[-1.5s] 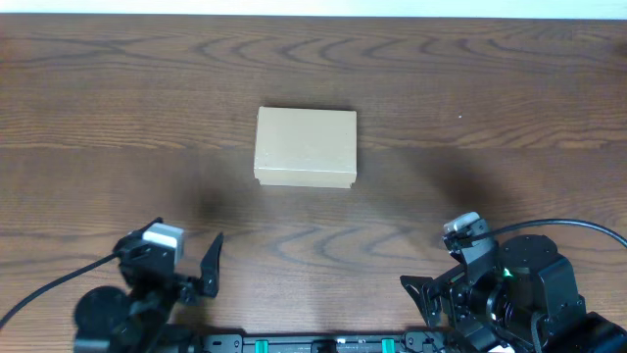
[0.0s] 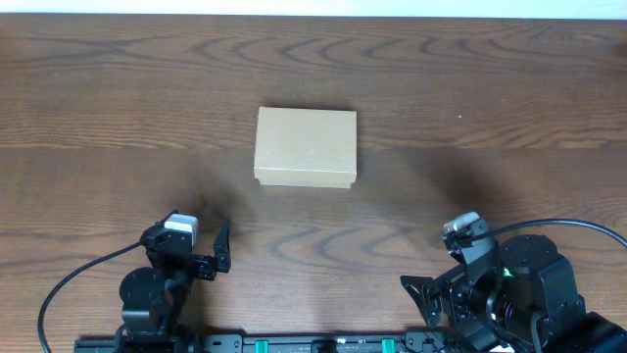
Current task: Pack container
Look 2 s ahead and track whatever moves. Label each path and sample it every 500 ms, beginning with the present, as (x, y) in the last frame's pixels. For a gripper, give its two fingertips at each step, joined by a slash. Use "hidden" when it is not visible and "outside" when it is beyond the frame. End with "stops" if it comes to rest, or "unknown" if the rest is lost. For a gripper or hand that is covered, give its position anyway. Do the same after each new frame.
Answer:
robot's right gripper: (402, 279)/(449, 252) (411, 268)/(461, 241) (408, 239)/(458, 220) (396, 240)/(442, 225) (396, 240)/(442, 225)

